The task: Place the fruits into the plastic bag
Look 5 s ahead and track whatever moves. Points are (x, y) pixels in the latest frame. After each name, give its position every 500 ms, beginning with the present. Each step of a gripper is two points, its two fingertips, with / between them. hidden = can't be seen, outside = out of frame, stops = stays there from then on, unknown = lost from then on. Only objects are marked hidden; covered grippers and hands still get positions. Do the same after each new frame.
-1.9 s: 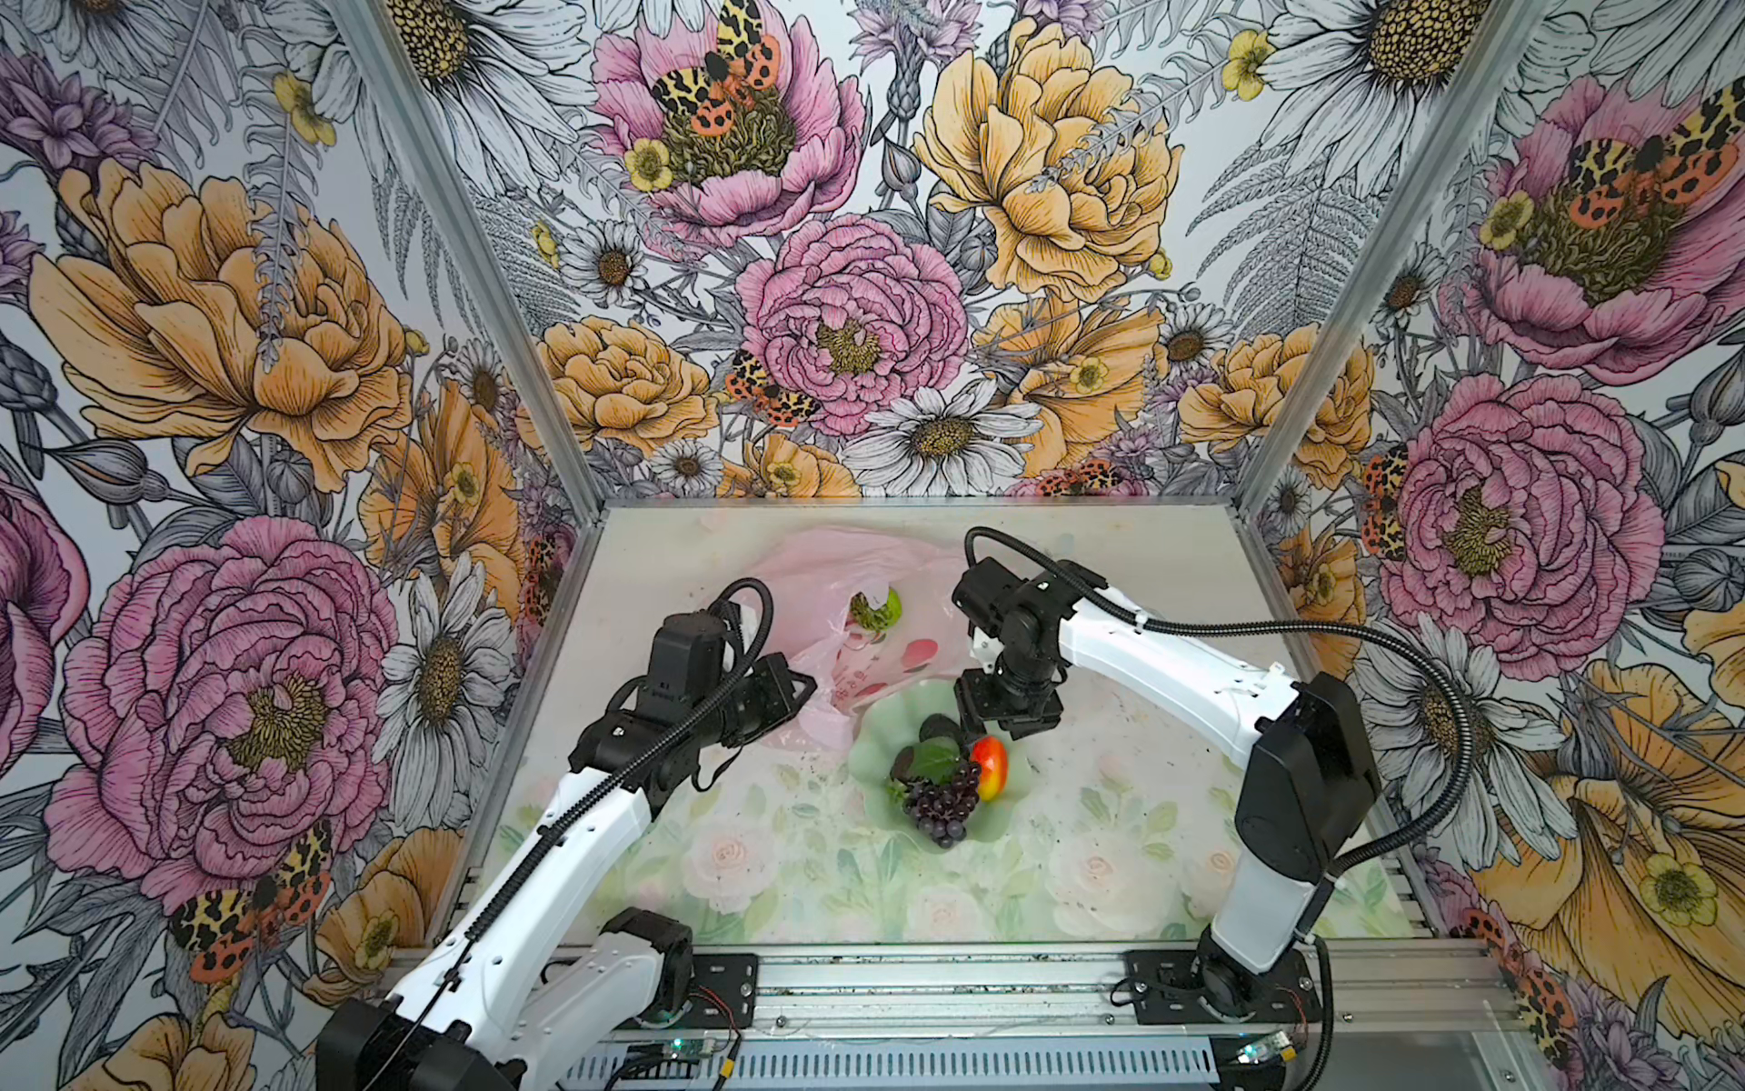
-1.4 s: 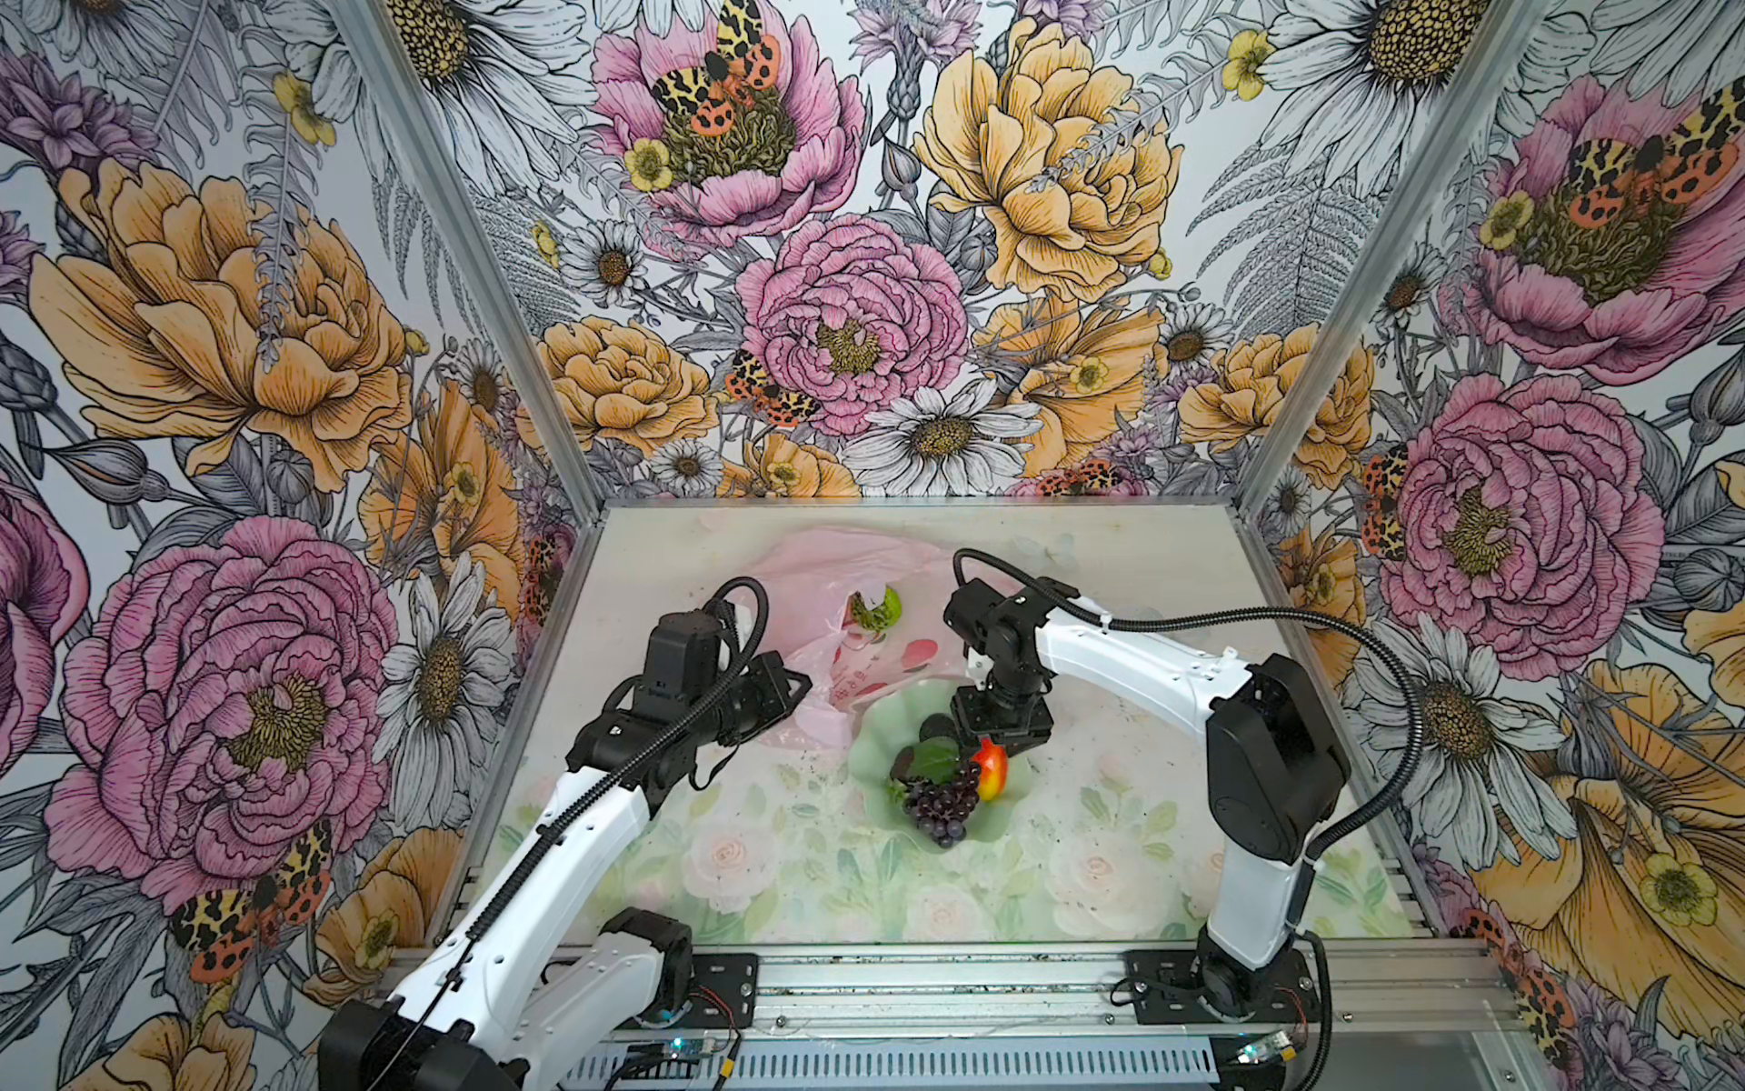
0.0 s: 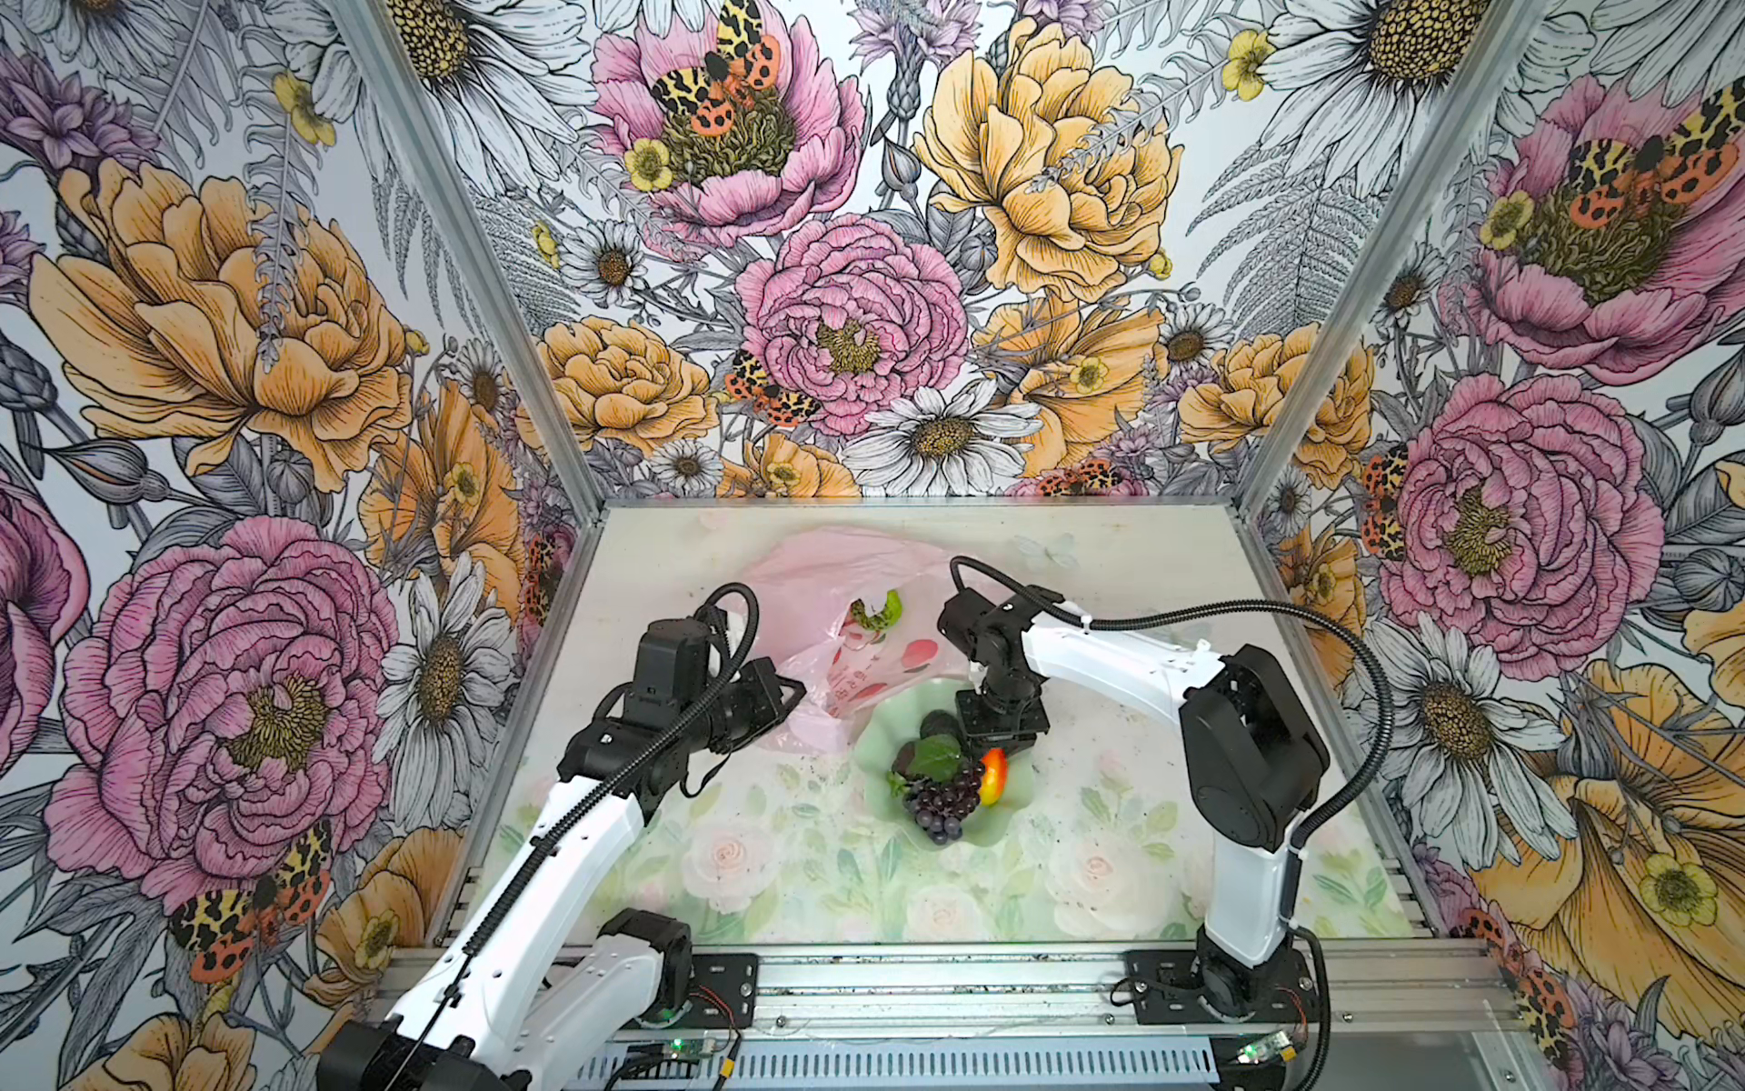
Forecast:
red-yellow mango: (990, 769) (987, 746) (973, 716) (947, 690) (917, 667) (887, 645) (867, 636) (856, 644) hidden hidden hidden
robot's right gripper: (978, 757)/(1001, 755) (977, 722)/(1001, 720) (968, 689)/(992, 689) (949, 666)/(971, 670) (902, 613)/(920, 624) (888, 621)/(901, 637) (876, 621)/(884, 640) (849, 631)/(858, 649) (807, 643)/(817, 661) (781, 661)/(792, 679) (776, 672)/(787, 689)

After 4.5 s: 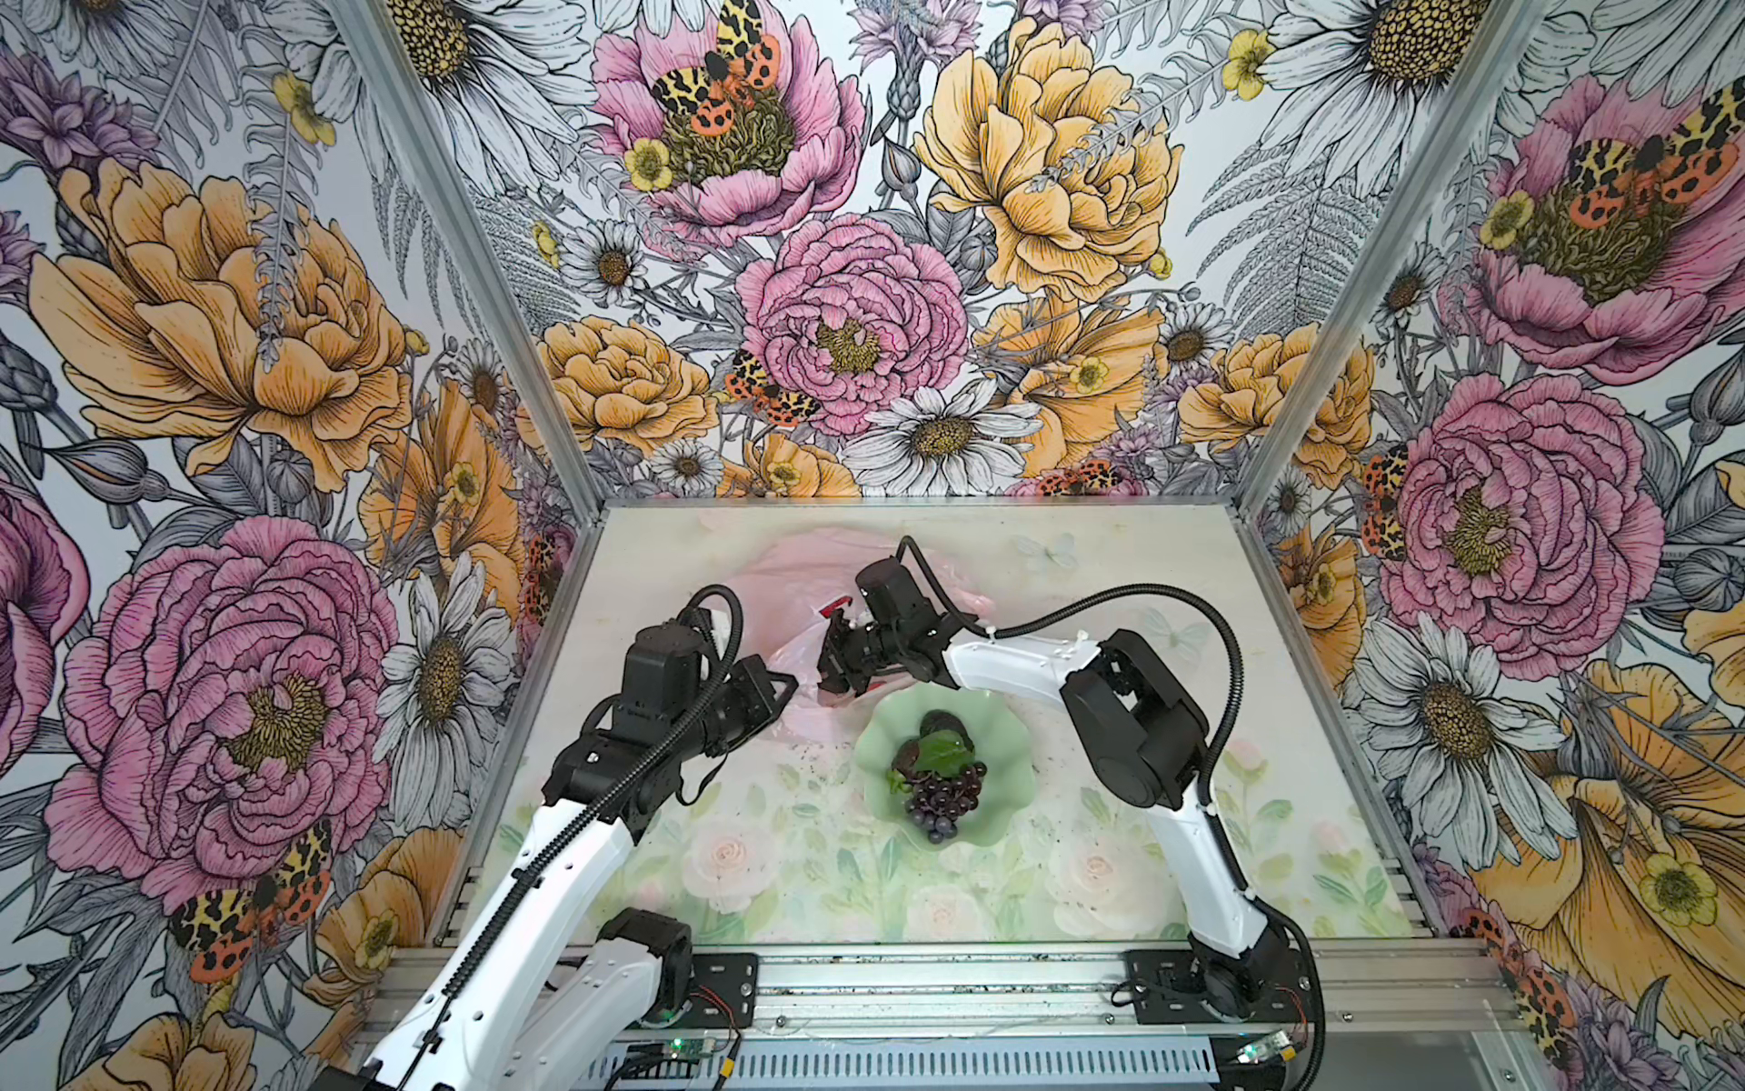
robot's left gripper: (794, 683)/(794, 682) (789, 694)/(789, 694) (784, 697)/(785, 696) (781, 699)/(781, 698) (775, 706)/(775, 705) (777, 695)/(778, 694) (790, 693)/(791, 693) (776, 697)/(777, 696) (785, 710)/(786, 709) (787, 722)/(788, 722) (793, 724)/(794, 723)
robot's right gripper: (782, 660)/(793, 677) (775, 671)/(787, 688) (773, 672)/(789, 696) (770, 668)/(797, 704) (785, 659)/(815, 696) (819, 653)/(854, 695) (881, 627)/(926, 671) (984, 604)/(1027, 626) (955, 743)/(1021, 759) (947, 786)/(1020, 798) (919, 780)/(990, 795)

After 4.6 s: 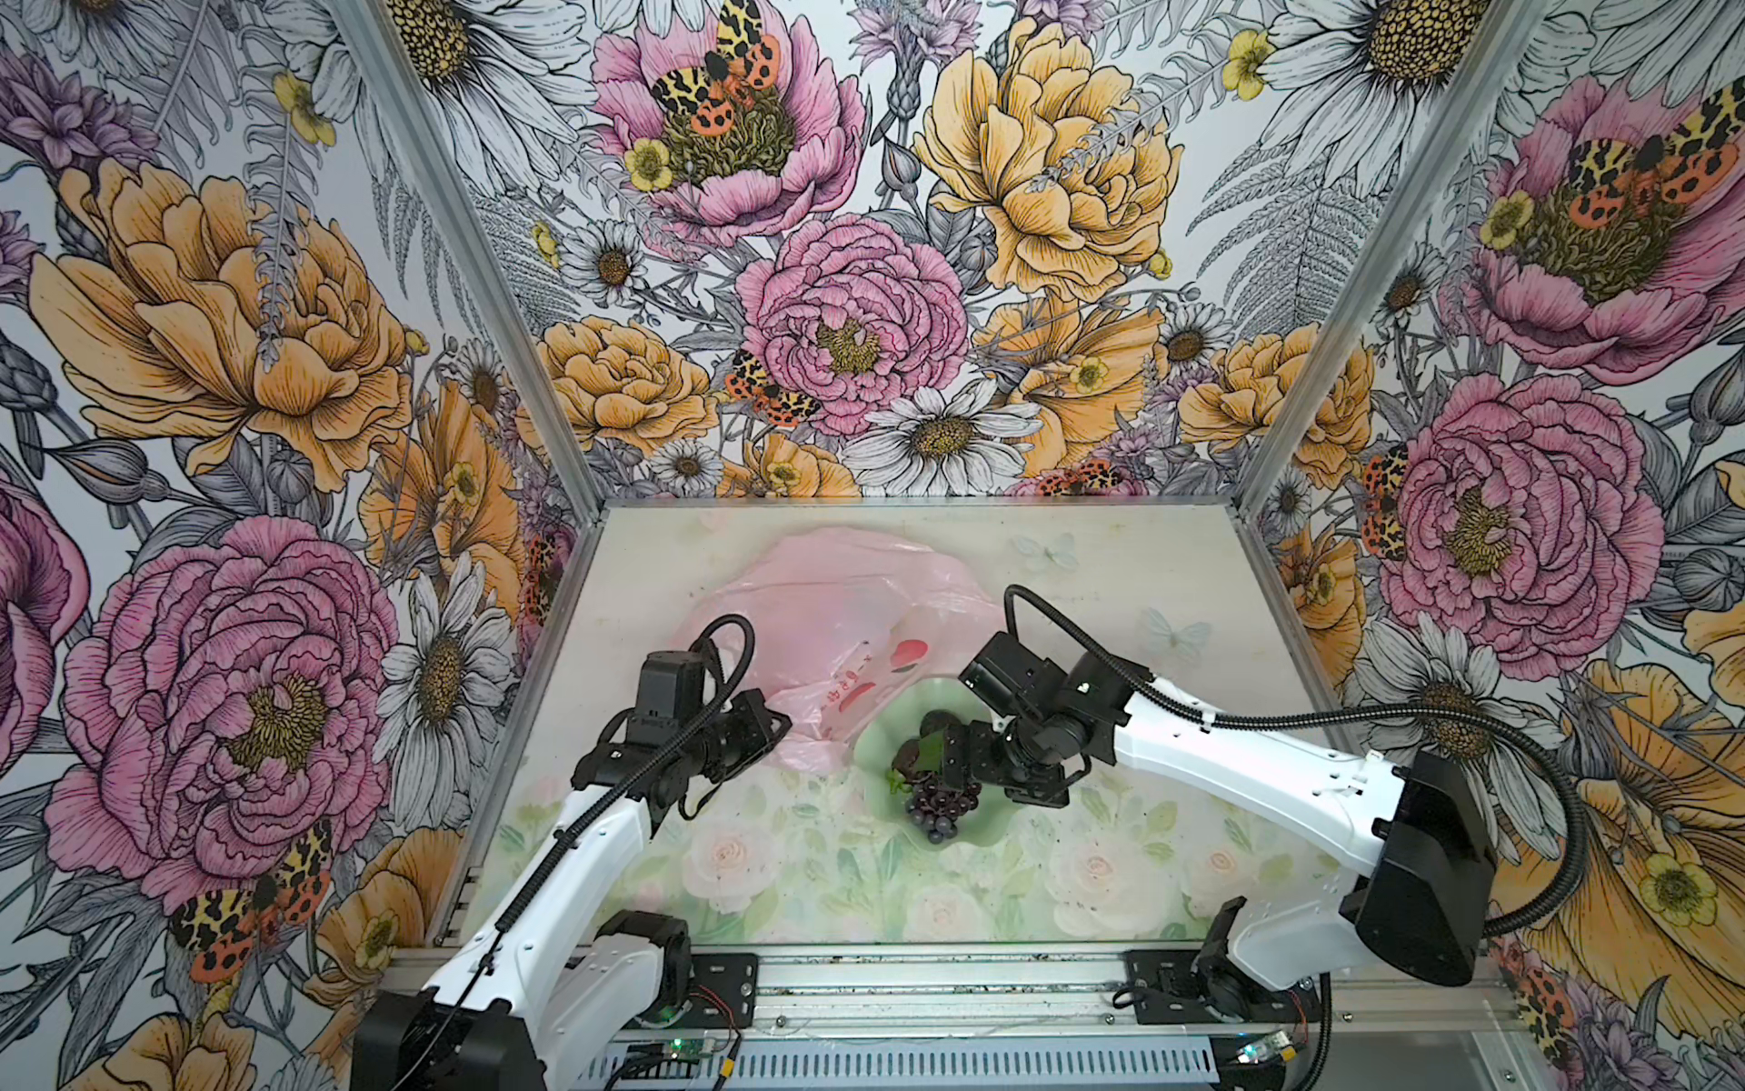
purple grape bunch: (941, 791) (940, 792) (938, 793) (939, 795) (940, 796) (942, 796) (951, 794) (964, 789) (976, 783) (984, 769) (974, 735)
robot's right gripper: (940, 783)/(1013, 796) (914, 784)/(986, 799) (906, 801)/(978, 814) (905, 806)/(971, 818) (911, 807)/(955, 814) (920, 803)/(946, 808) (928, 801)/(952, 805) (945, 793)/(968, 798) (956, 779)/(976, 784) (961, 764)/(980, 769) (955, 731)/(972, 736)

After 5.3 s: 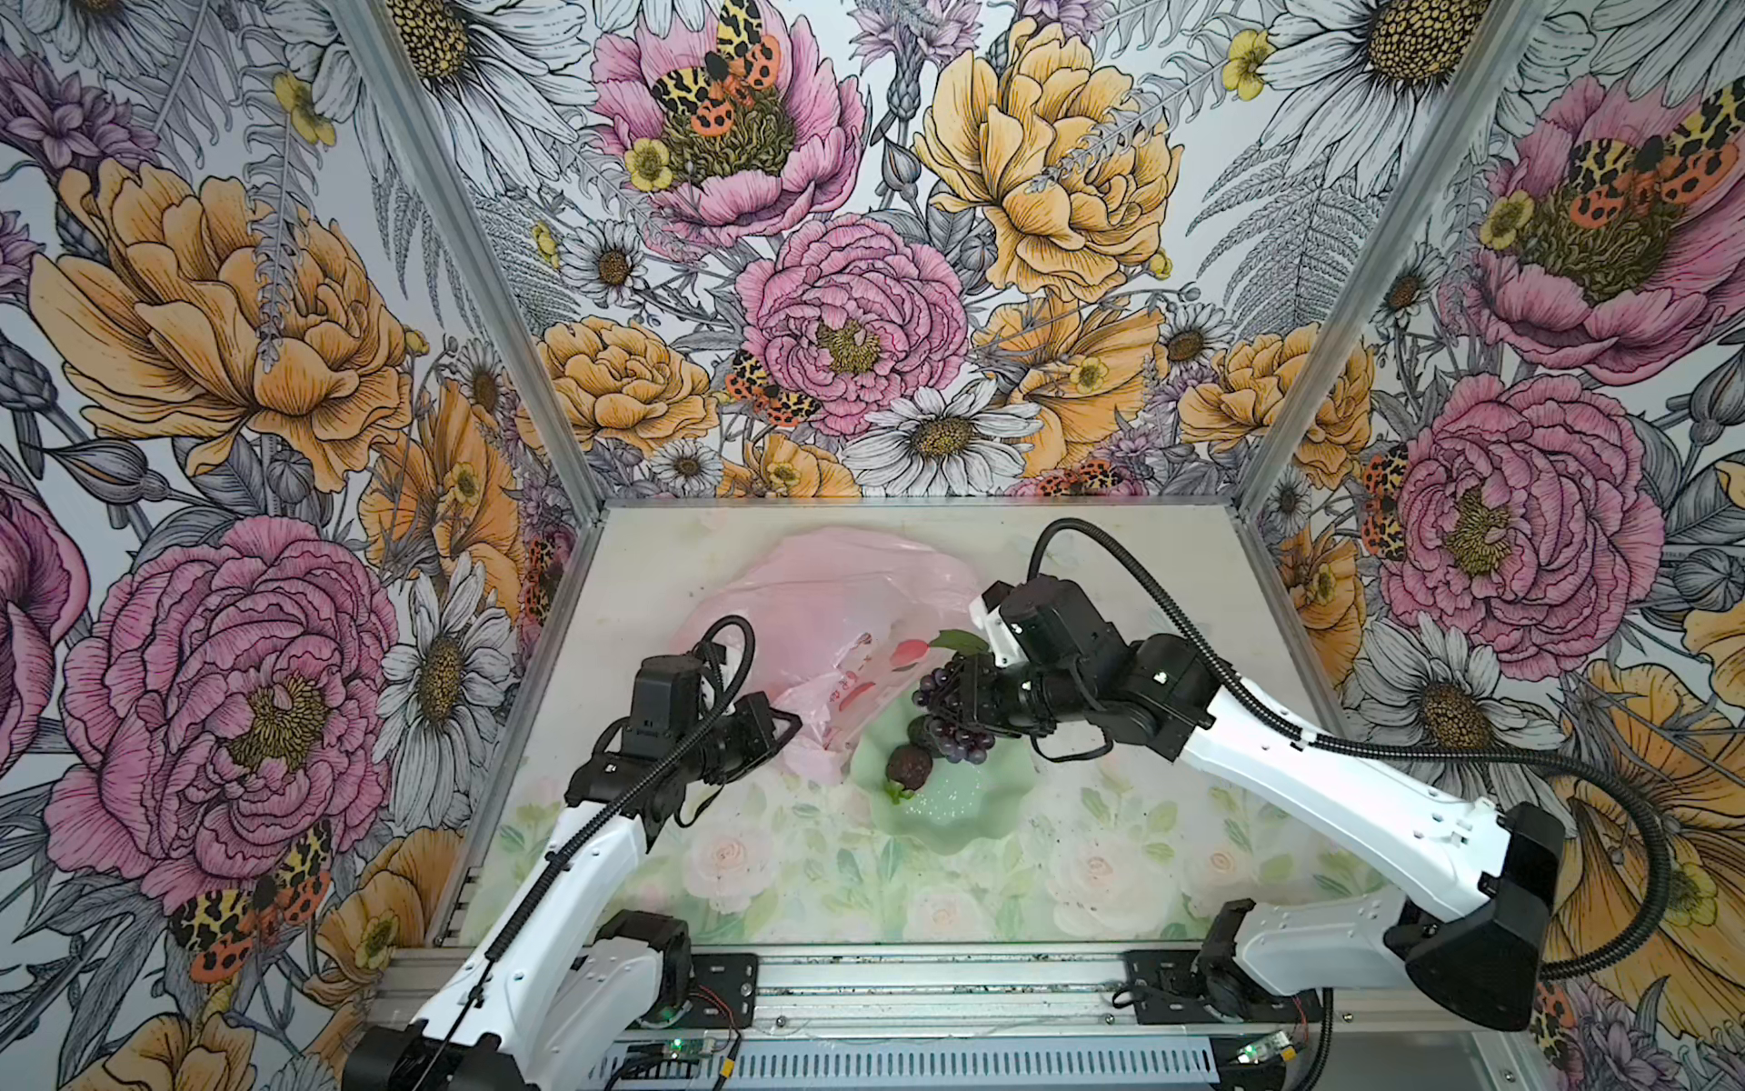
red-yellow mango: hidden hidden hidden hidden hidden (818, 658) (800, 660) (786, 659) stops
purple grape bunch: (954, 704) (916, 711) (877, 718) (855, 697) (859, 649) (849, 628) (814, 612) (796, 609) (788, 611) hidden hidden
pink plastic bag: (848, 644) (842, 642) (835, 639) (828, 637) (821, 636) (814, 636) (799, 636) (783, 636) (771, 636) stops
robot's right gripper: (932, 704)/(948, 708) (883, 709)/(900, 712) (839, 737)/(853, 741) (828, 700)/(840, 706) (833, 653)/(845, 660) (824, 621)/(837, 627) (773, 607)/(786, 613) (751, 606)/(766, 615) (715, 607)/(739, 622) (685, 603)/(727, 630) (704, 613)/(746, 640)

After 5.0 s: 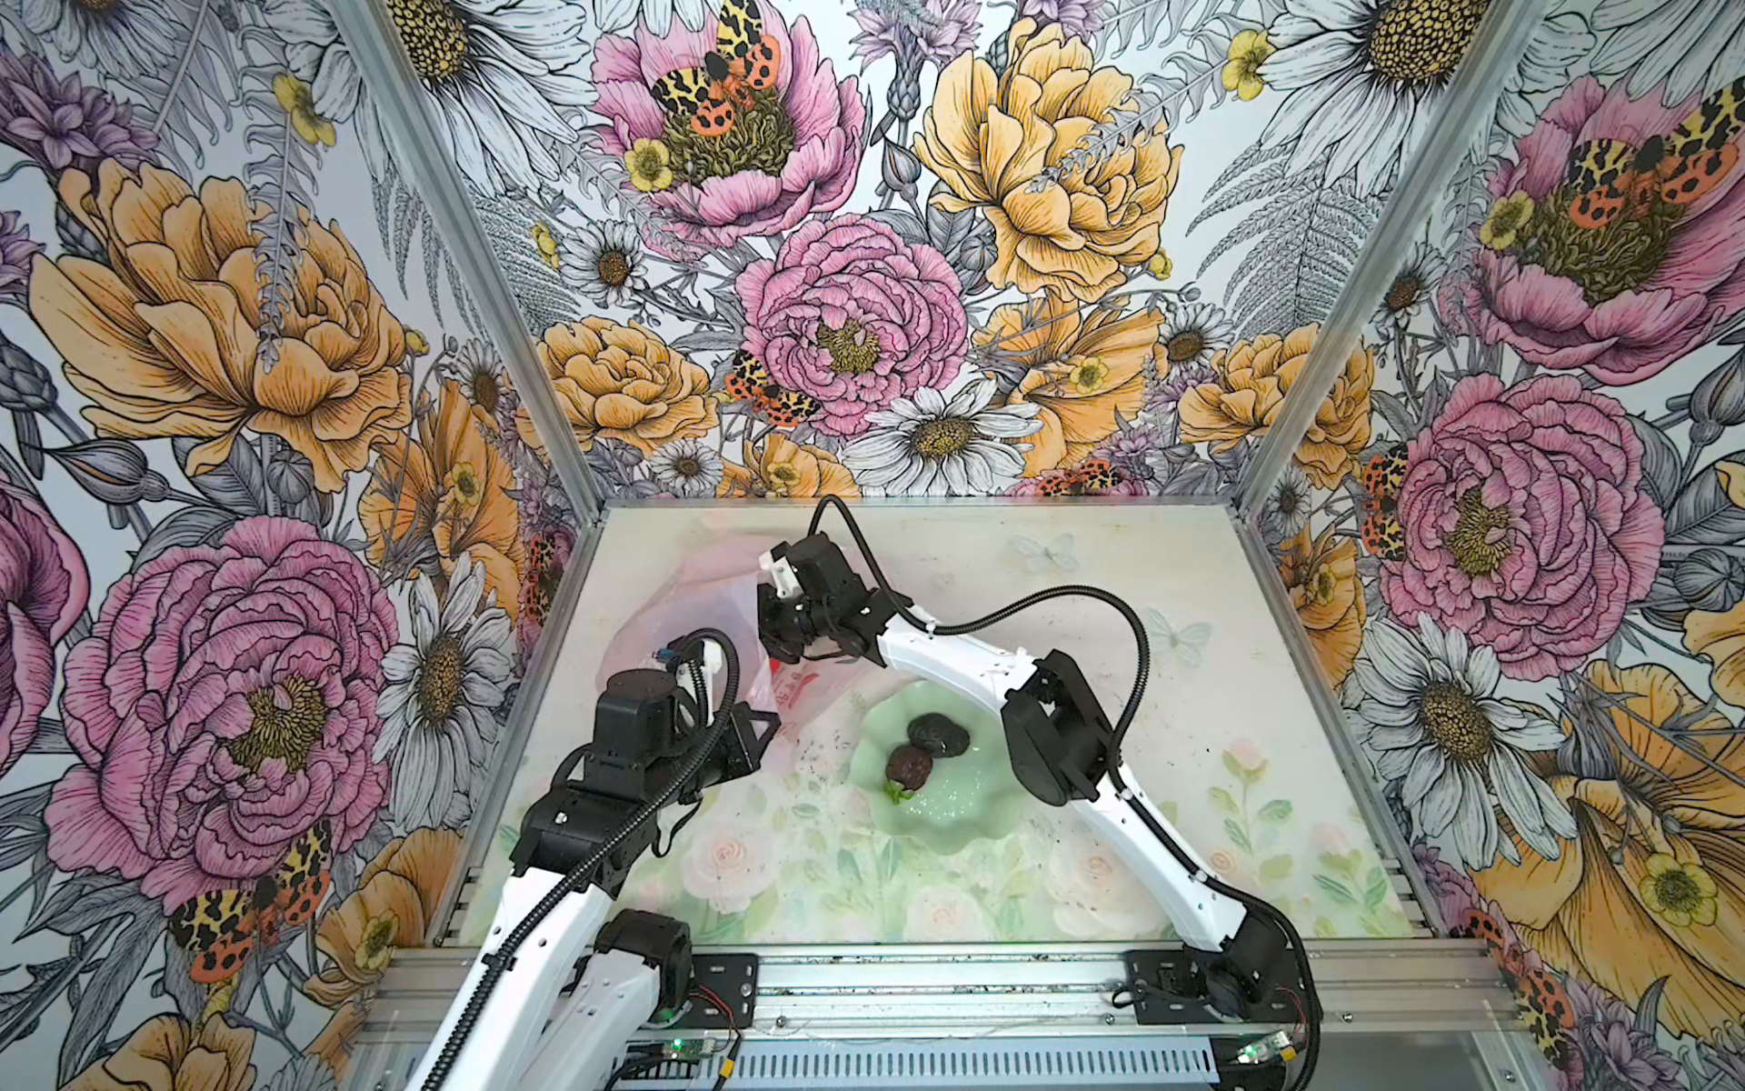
red-yellow mango: (774, 660) hidden hidden hidden (838, 684) (839, 681) (837, 683) (835, 699) stops
pink plastic bag: (761, 636) (768, 634) (786, 632) (840, 630) (874, 630) (878, 630) stops
green fruit: hidden hidden (822, 618) (888, 615) (919, 619) stops
red fruit: hidden hidden hidden (840, 654) (874, 652) stops
robot's left gripper: (777, 721)/(778, 721) (777, 723)/(777, 722) (776, 723)/(777, 723) (777, 711)/(778, 711) (798, 691)/(799, 690) (801, 684)/(802, 684) (793, 683)/(794, 683) (792, 705)/(793, 705) (797, 710)/(799, 710) stops
robot's right gripper: (704, 613)/(746, 640) (802, 563)/(846, 592) (880, 560)/(929, 588) (949, 542)/(1002, 571) (927, 553)/(975, 581) (912, 541)/(954, 570) (944, 612)/(994, 640) (917, 724)/(985, 734) (908, 755)/(980, 760) (898, 766)/(970, 773) (915, 757)/(984, 780)

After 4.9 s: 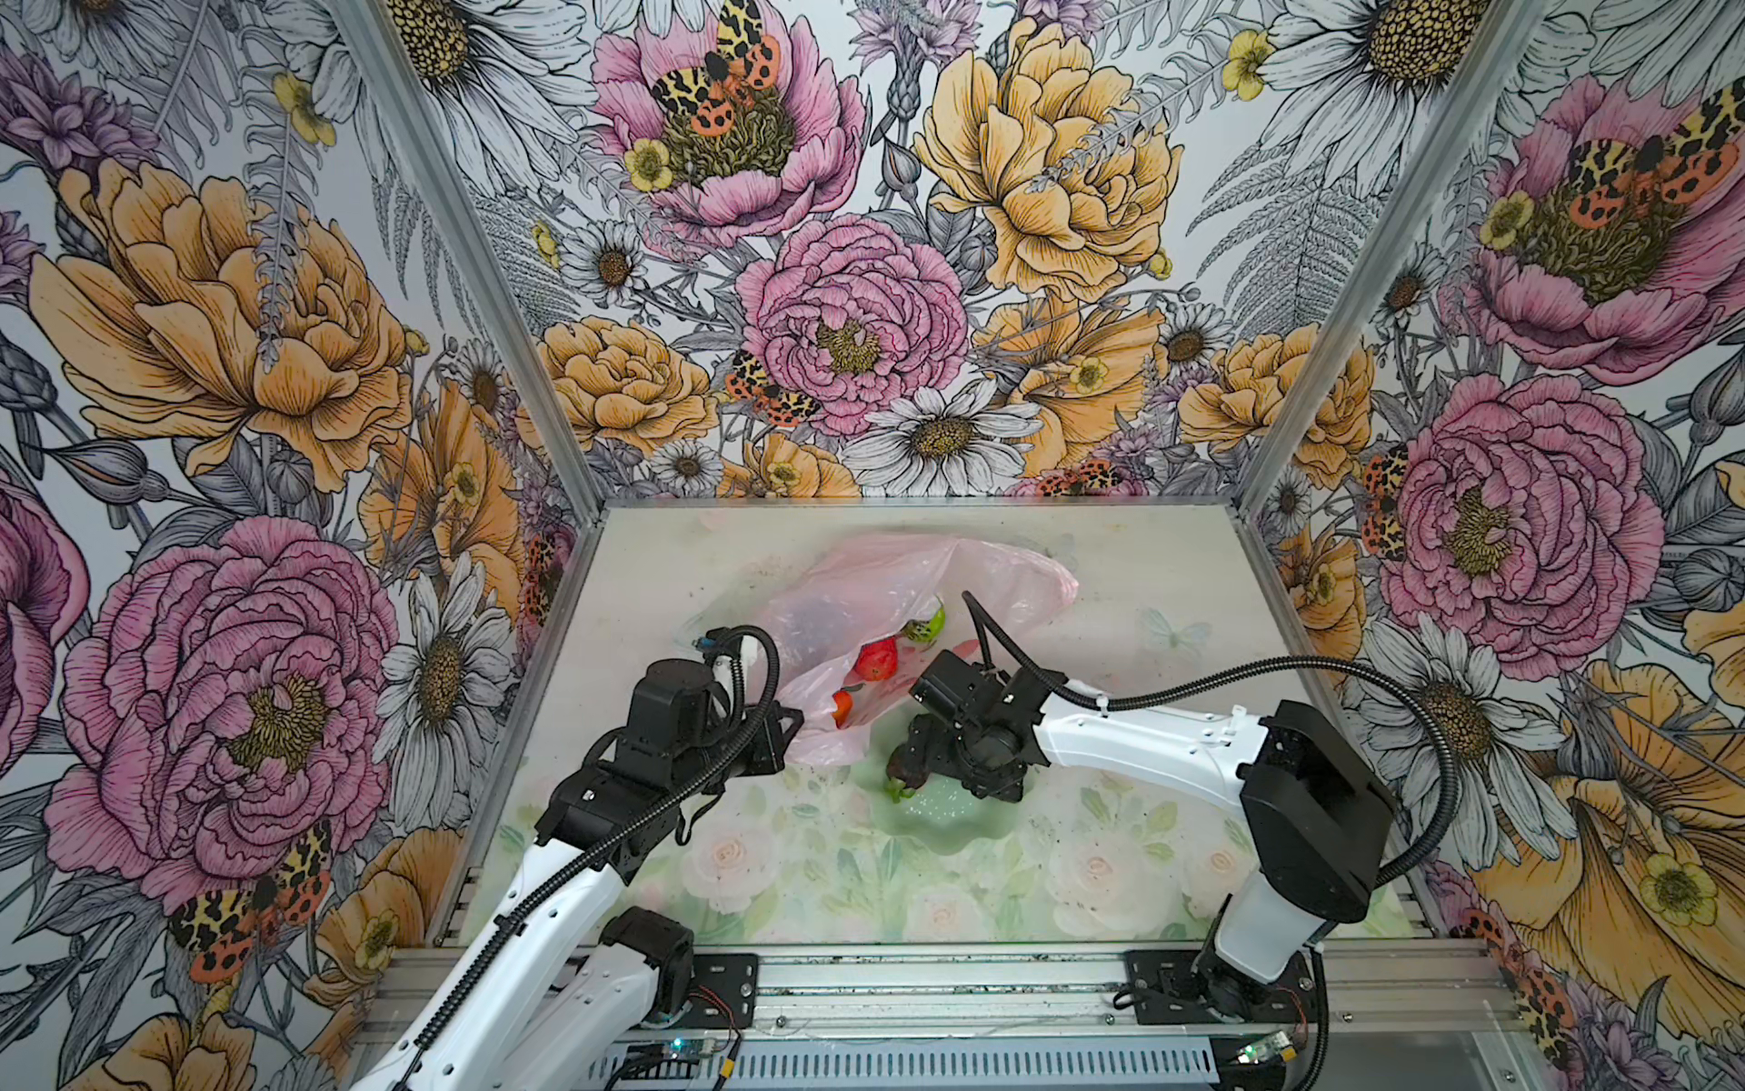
dark brown fruit with green stem: (908, 769) (908, 769) (908, 769) (908, 769) (908, 769) (913, 773) (918, 768) (924, 753) (952, 736) (973, 720) (1003, 679)
robot's right gripper: (913, 762)/(983, 783) (911, 750)/(978, 777) (893, 752)/(959, 777) (889, 760)/(952, 782) (891, 766)/(947, 785) (900, 770)/(938, 782) (902, 771)/(935, 781) (906, 743)/(940, 752) (931, 728)/(965, 732) (957, 706)/(991, 711) (990, 675)/(1023, 684)

